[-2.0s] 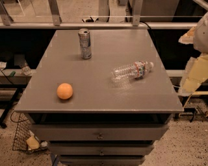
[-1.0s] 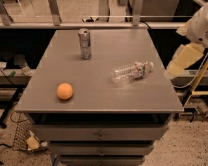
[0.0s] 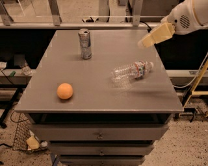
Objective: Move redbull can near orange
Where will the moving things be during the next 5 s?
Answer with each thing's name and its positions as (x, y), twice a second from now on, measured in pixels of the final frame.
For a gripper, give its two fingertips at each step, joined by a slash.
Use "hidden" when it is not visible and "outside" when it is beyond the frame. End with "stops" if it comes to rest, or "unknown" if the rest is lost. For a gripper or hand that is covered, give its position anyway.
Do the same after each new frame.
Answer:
robot gripper with yellow fingers: (140, 45)/(162, 21) (135, 43)/(158, 19) (121, 40)/(143, 18) (102, 36)/(123, 17) (88, 39)/(107, 19) (84, 42)/(101, 20) (80, 42)/(96, 21) (78, 42)/(94, 22) (76, 43)/(90, 22) (75, 43)/(87, 22) (76, 41)/(84, 26)

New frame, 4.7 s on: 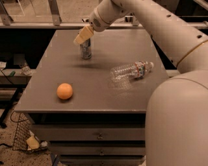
silver and blue Red Bull can: (85, 44) (85, 44) (86, 41) (85, 40) (81, 45) (77, 48) (71, 54) (67, 60) (67, 66) (66, 69) (66, 69)
robot gripper with yellow fingers: (75, 42)/(86, 22) (77, 40)/(83, 28) (78, 36)/(82, 27) (78, 35)/(81, 26) (73, 40)/(77, 30) (69, 43)/(73, 33) (62, 49)/(66, 40) (57, 55)/(61, 45) (57, 62)/(60, 52) (56, 65)/(60, 54) (55, 65)/(59, 55)

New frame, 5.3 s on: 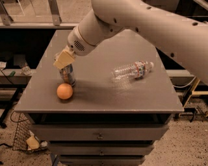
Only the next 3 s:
robot gripper with yellow fingers: (55, 65)/(59, 55) (55, 65)/(59, 55) (49, 74)/(67, 44) (55, 76)/(73, 45) (70, 78)/(88, 46) (88, 81)/(107, 48) (106, 82)/(126, 50)

